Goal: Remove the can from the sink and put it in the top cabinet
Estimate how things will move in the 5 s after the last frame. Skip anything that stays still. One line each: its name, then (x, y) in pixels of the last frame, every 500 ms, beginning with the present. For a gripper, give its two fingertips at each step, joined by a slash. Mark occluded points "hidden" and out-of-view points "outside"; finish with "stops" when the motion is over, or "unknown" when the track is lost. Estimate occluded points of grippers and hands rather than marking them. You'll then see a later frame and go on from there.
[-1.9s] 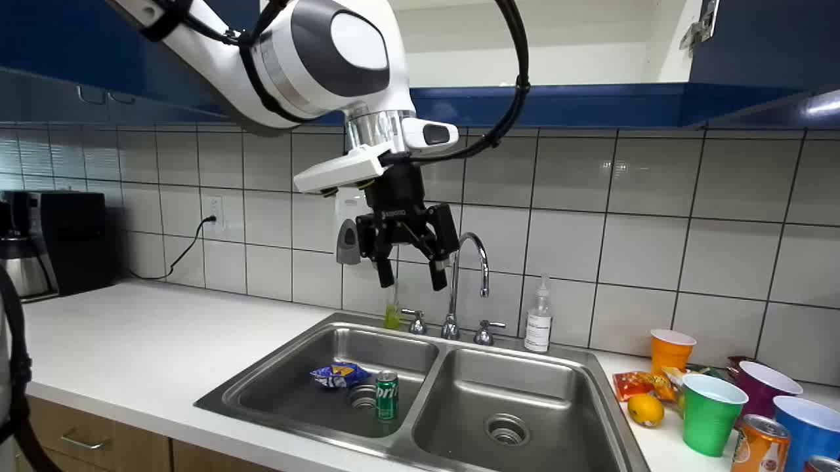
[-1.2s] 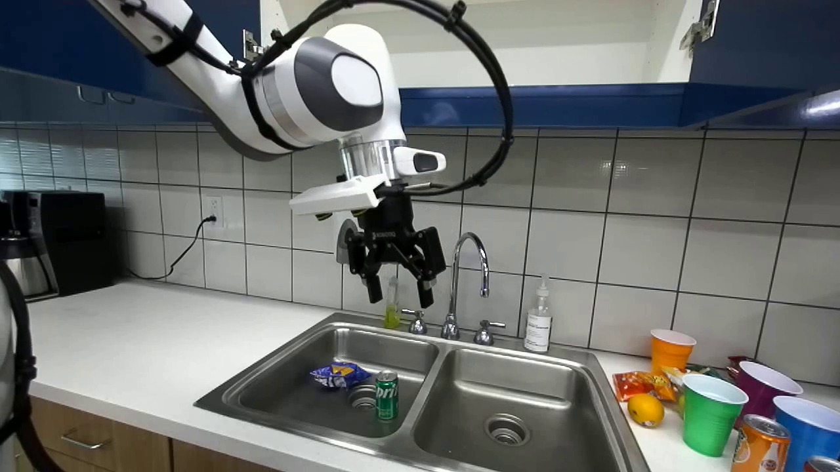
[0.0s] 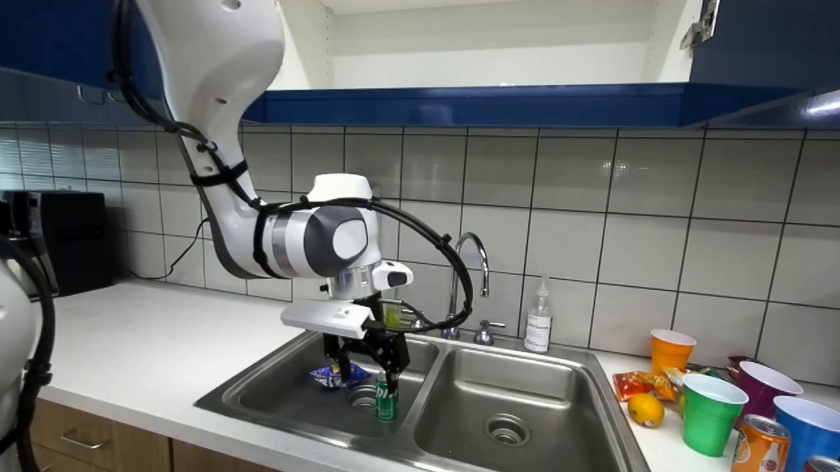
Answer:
gripper: (392, 388)/(348, 381) (392, 396)/(350, 390) (391, 400)/(351, 396) (390, 406)/(352, 402) (390, 406)/(352, 402) (393, 408)/(355, 403) (389, 403)/(351, 400) (391, 405)/(354, 402) (391, 406)/(356, 404) (394, 405)/(360, 403) (398, 401)/(365, 400)

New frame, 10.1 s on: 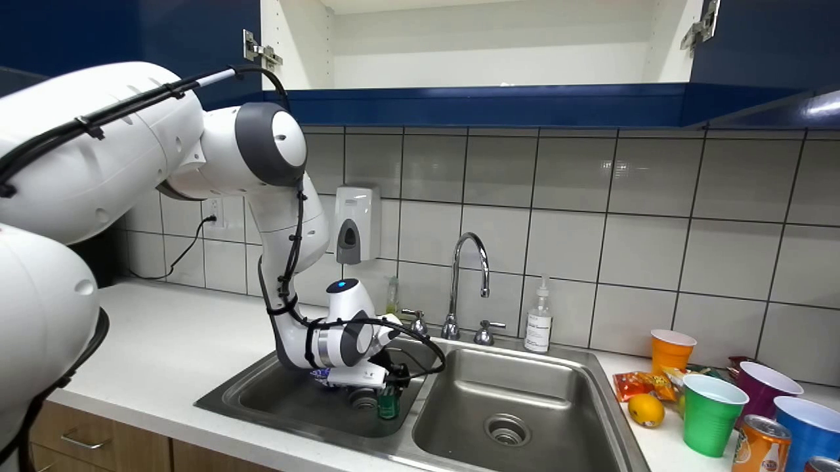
green soda can: (387, 396) (389, 396) (396, 390) (395, 382) (394, 370) (388, 359) (379, 351) (367, 346) (353, 340) (332, 334) (311, 327)
gripper: (400, 393)/(379, 392) (401, 393)/(380, 393) (408, 389)/(388, 389) (407, 383)/(386, 383) (407, 371)/(386, 371) (399, 360)/(378, 360) (391, 352)/(369, 351) (380, 346)/(357, 345) (368, 342)/(345, 340) (347, 339)/(322, 336) (326, 331)/(300, 328)

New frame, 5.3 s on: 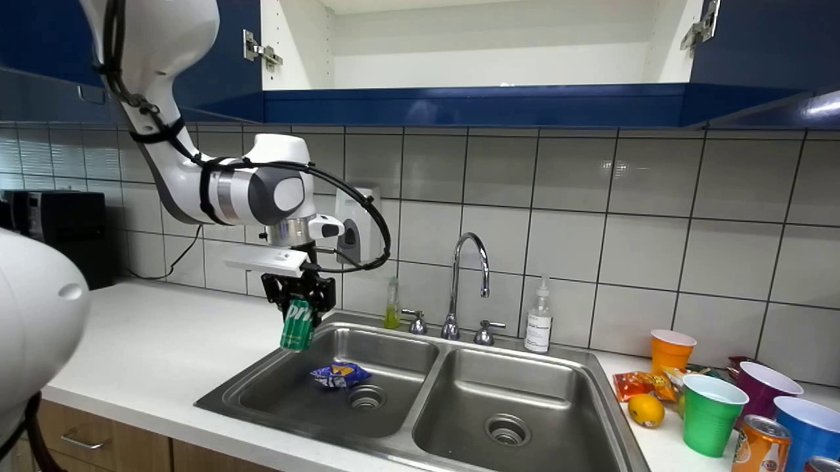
green soda can: (299, 324) (298, 310) (308, 295) (311, 284) (311, 269) (312, 249) (313, 235) (314, 222) (315, 215) stops
gripper: (317, 325)/(290, 322) (314, 311)/(286, 308) (329, 295)/(301, 292) (329, 288)/(301, 285) (329, 272)/(301, 269) (330, 251)/(301, 249) (331, 238)/(303, 236) (331, 224)/(303, 224) stops

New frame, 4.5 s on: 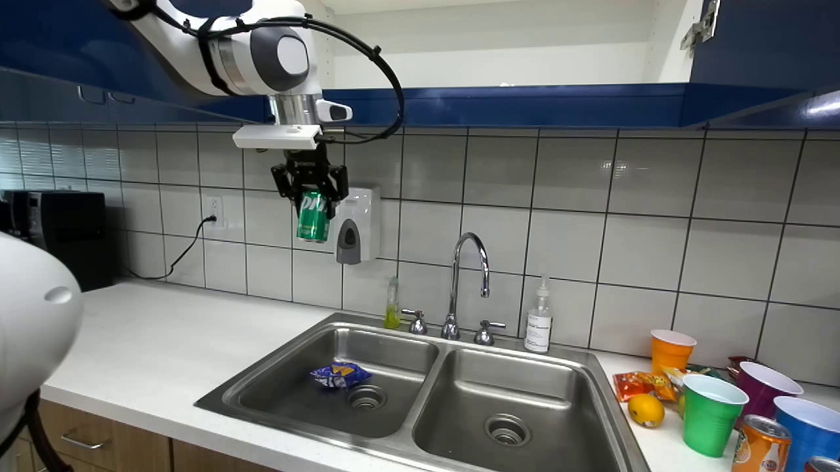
green soda can: (315, 215) (315, 215) (315, 215) (315, 213) (316, 211) (314, 199) (310, 182) (311, 162) (310, 149) (308, 134) (305, 115)
gripper: (332, 218)/(304, 218) (332, 218)/(304, 218) (332, 218)/(304, 218) (332, 219)/(304, 219) (333, 220)/(305, 220) (334, 198)/(306, 198) (329, 185)/(300, 185) (330, 167)/(302, 166) (330, 152)/(301, 152) (327, 140)/(298, 140) (325, 120)/(296, 121)

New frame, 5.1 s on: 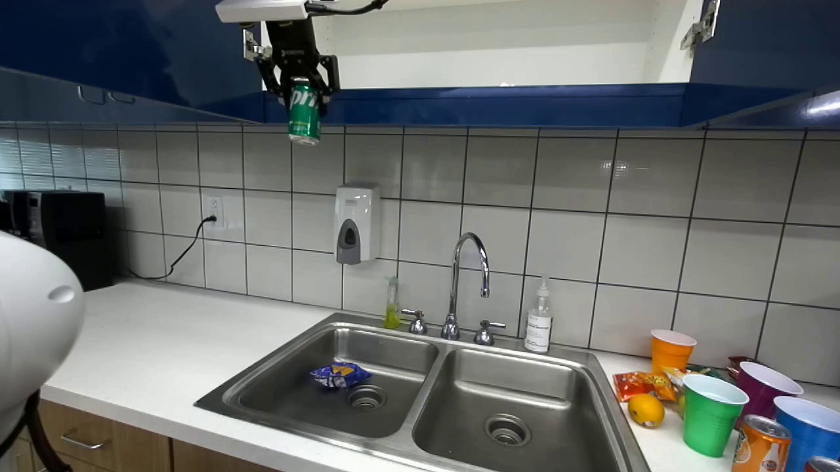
green soda can: (304, 113) (302, 99) (301, 90) (301, 82) (302, 75) (302, 67) (302, 58) (307, 48) (314, 39) (319, 33) (327, 32)
gripper: (324, 117)/(295, 118) (322, 102)/(293, 104) (321, 93)/(292, 95) (321, 87)/(291, 89) (322, 80)/(292, 83) (322, 70)/(292, 74) (322, 61)/(292, 65) (326, 52)/(296, 57) (334, 42)/(305, 48) (337, 35)/(308, 41) (344, 35)/(316, 40)

